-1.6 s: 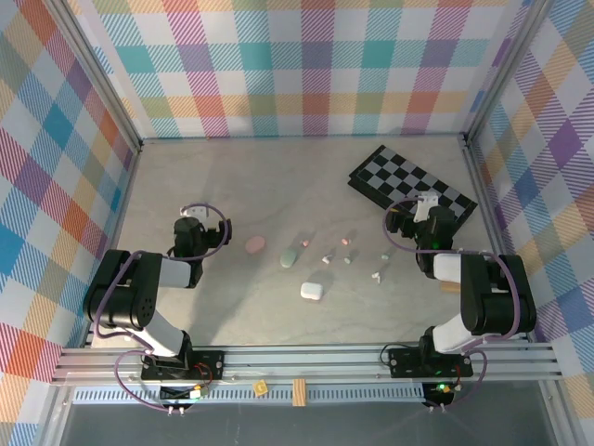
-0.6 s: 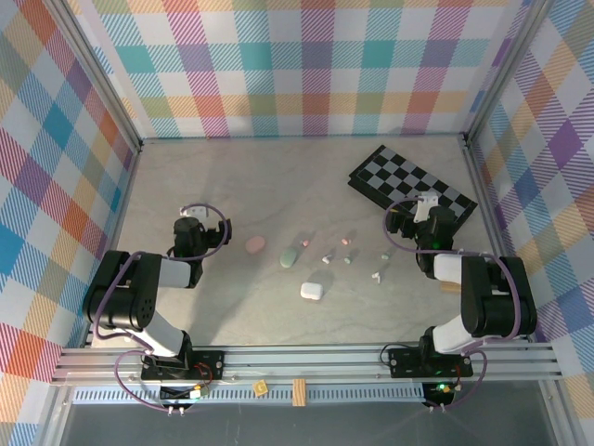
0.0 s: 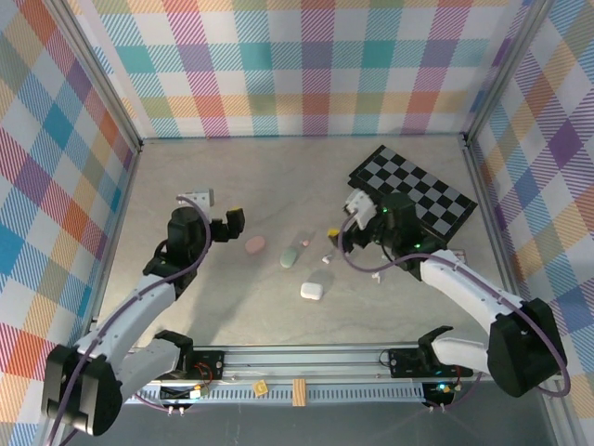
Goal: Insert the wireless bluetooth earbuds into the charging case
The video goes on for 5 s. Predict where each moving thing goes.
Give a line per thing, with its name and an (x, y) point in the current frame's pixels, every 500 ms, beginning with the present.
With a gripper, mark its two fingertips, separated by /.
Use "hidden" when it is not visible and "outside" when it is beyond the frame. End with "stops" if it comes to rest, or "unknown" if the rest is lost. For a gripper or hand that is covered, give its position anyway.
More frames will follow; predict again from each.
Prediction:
white charging case: (312, 291) (311, 291) (311, 292) (310, 293) (310, 282) (302, 261) (302, 262) (303, 263) stops
robot's left gripper: (203, 210)/(236, 209) (204, 239)/(235, 233) (205, 244)/(236, 237) (205, 244)/(235, 237) (226, 246)/(252, 243) (279, 260)/(291, 260) (297, 266)/(303, 266) (300, 267)/(301, 268) (305, 263)/(305, 267) stops
robot's right gripper: (331, 230)/(352, 205) (317, 302)/(319, 270) (316, 304)/(315, 282) (317, 301)/(317, 287) (317, 286)/(317, 274) (311, 268)/(313, 255) (308, 272)/(310, 259) (311, 271)/(315, 244) (315, 270)/(319, 243) (316, 247)/(327, 224) (312, 266)/(320, 233)

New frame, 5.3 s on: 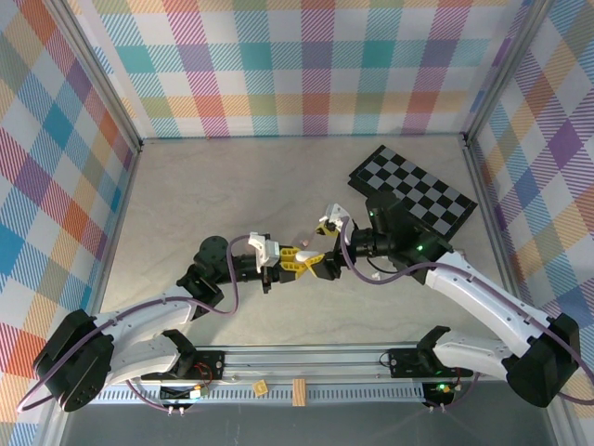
white charging case: (308, 257) (304, 252) (308, 249) (313, 251) (313, 251) (312, 249) (311, 248) (312, 248) (314, 248) (317, 246) (319, 244)
white earbud: (376, 277) (376, 277) (376, 277) (376, 277) (376, 277) (375, 279) (374, 280) (373, 279) (371, 270) hidden (335, 242)
robot's left gripper: (306, 261)/(307, 265) (303, 258)/(304, 263) (306, 254)/(307, 258) (311, 255)/(312, 260) (310, 255)/(311, 260) (309, 254)/(310, 259) (310, 253)/(311, 257) (311, 253)/(312, 258) (312, 253)/(313, 258) (316, 252)/(316, 256) (318, 250)/(318, 254)
robot's right gripper: (307, 261)/(317, 232) (316, 226)/(338, 200) (352, 232)/(380, 229) (362, 256)/(383, 261) (360, 265)/(381, 271) (363, 271)/(379, 277) (367, 274)/(377, 278) (371, 274)/(376, 277) (372, 264)/(377, 266) (360, 243)/(366, 242) (338, 237)/(343, 234)

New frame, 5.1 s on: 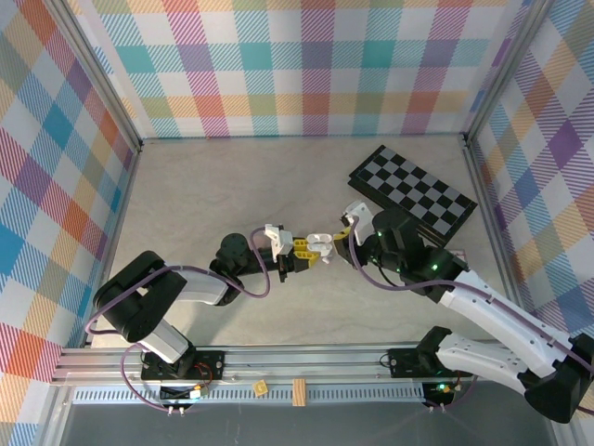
white charging case: (319, 243) (320, 242) (319, 243) (316, 244) (306, 250) (293, 256) (292, 260) stops
white earbud: (335, 242) (325, 241) (325, 242) (322, 247) (312, 253) (301, 260) (300, 263) stops
white earbud: (327, 258) (327, 258) (327, 258) hidden (327, 258) (327, 258) (326, 261) (324, 270) (324, 270) (324, 268) (326, 263)
robot's left gripper: (318, 249)/(319, 254) (318, 249)/(319, 254) (319, 250)/(319, 254) (317, 248)/(318, 253) (303, 257)/(305, 261) (292, 263)/(293, 268) (290, 266)/(292, 271) stops
robot's right gripper: (335, 238)/(340, 234) (326, 240)/(331, 235) (325, 247)/(329, 241) (330, 252)/(343, 233) (343, 233)/(363, 229) (320, 241)/(337, 241) (309, 253)/(325, 251) (314, 266)/(327, 265) (318, 267)/(328, 267) (320, 268)/(328, 268) (323, 262)/(329, 262)

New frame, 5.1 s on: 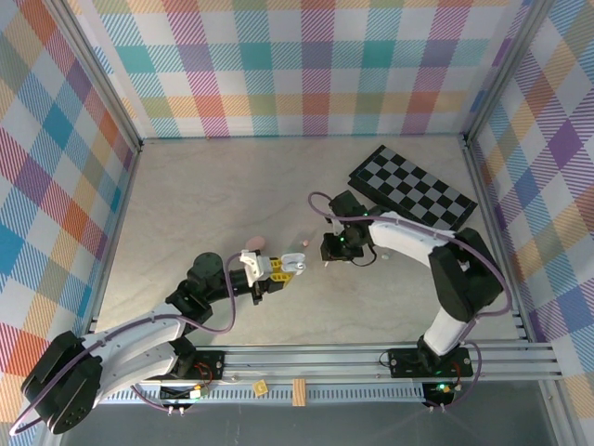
white charging case: (292, 262) (296, 251) (305, 243) (308, 241) stops
white earbud: (300, 266) (303, 254) (312, 246) hidden hidden hidden hidden hidden hidden hidden hidden
white earbud: (327, 262) hidden (322, 230) (316, 232) (309, 236) (303, 239) stops
robot's left gripper: (290, 269)/(292, 273) (295, 258)/(297, 263) (304, 248)/(306, 252) (308, 247)/(310, 251) stops
robot's right gripper: (325, 258)/(331, 258) (335, 239)/(341, 239) (326, 225)/(332, 223) (311, 230)/(316, 227) (307, 236)/(312, 232) stops

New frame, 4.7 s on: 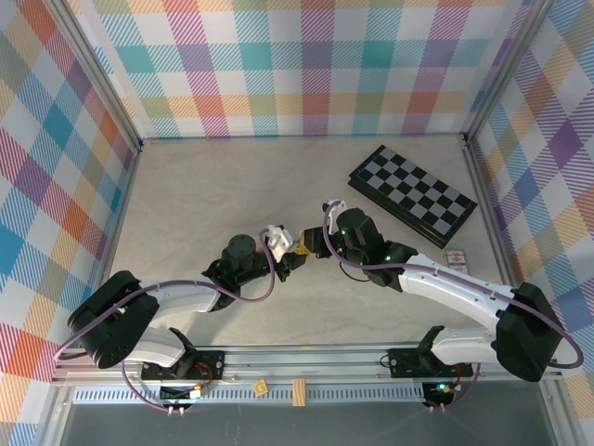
robot's right gripper: (304, 234)/(310, 233) (306, 232)/(311, 231) (306, 231)/(311, 230) (308, 229)/(312, 228) (303, 230)/(306, 229) (302, 230)/(305, 229) (301, 232)/(306, 231) (301, 234)/(312, 231) (301, 233)/(314, 230) (304, 234)/(316, 229) (303, 235)/(325, 226)

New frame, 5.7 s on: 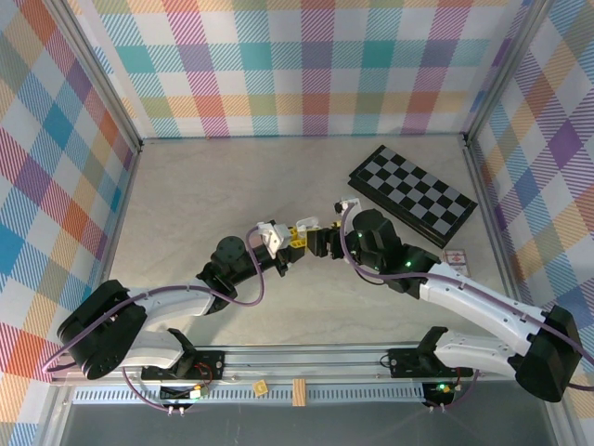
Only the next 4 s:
robot's right gripper: (309, 232)/(331, 225) (302, 234)/(327, 224) (295, 231)/(321, 222) (299, 233)/(326, 224) (302, 232)/(329, 223) (300, 227)/(320, 220) (294, 229)/(305, 225) (294, 236)/(301, 234) (295, 234)/(299, 233)

